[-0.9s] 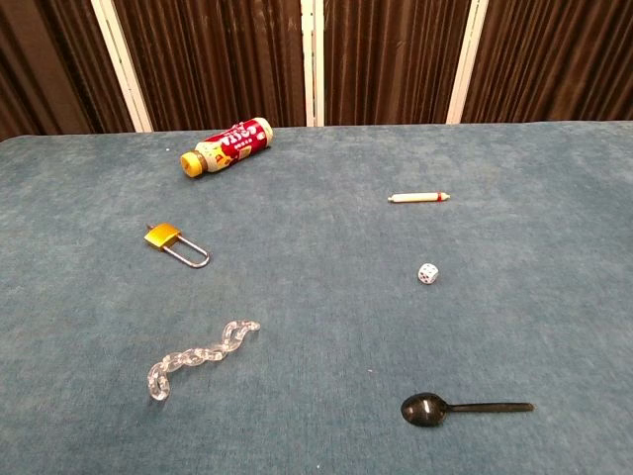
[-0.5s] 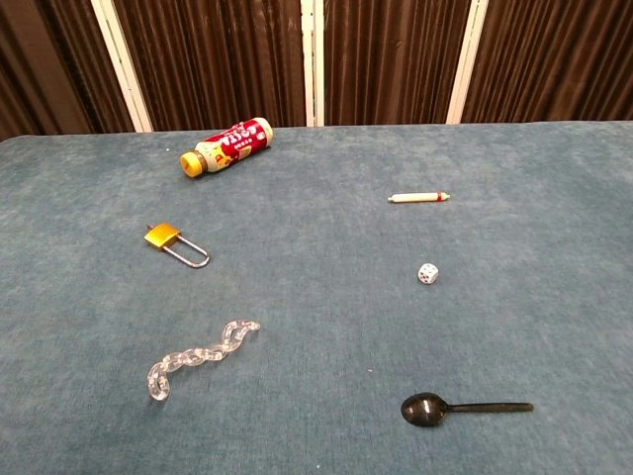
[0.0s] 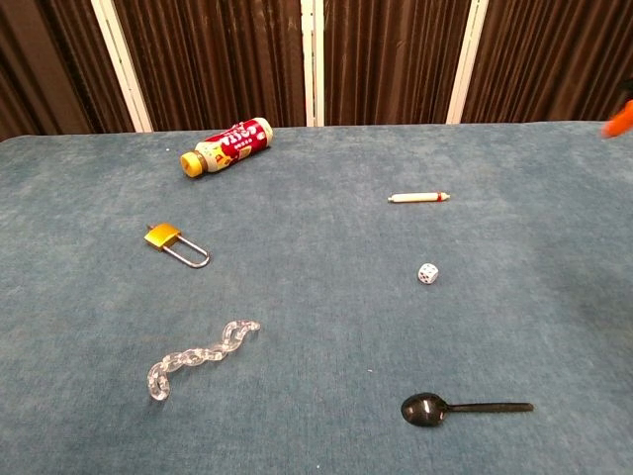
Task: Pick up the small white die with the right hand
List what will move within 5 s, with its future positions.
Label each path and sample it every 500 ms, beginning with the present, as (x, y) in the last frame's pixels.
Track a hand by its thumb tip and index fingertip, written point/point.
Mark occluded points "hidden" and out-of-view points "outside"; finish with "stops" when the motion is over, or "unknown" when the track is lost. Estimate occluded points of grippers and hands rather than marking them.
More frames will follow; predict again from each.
small white die: (428, 274) (428, 274) (428, 274) (428, 274) (429, 275) (428, 276) (431, 236) (483, 177) (518, 227) (560, 405) (589, 416)
right robot hand: (631, 210)/(604, 134) (486, 244)/(459, 206) (433, 269)/(412, 241) (429, 276)/(410, 249) (432, 283)/(419, 260) (430, 284)/(424, 267) (430, 242)/(428, 225) (482, 182)/(480, 165) (524, 176)/(505, 147) (546, 191)/(511, 135) (585, 197)/(542, 119)

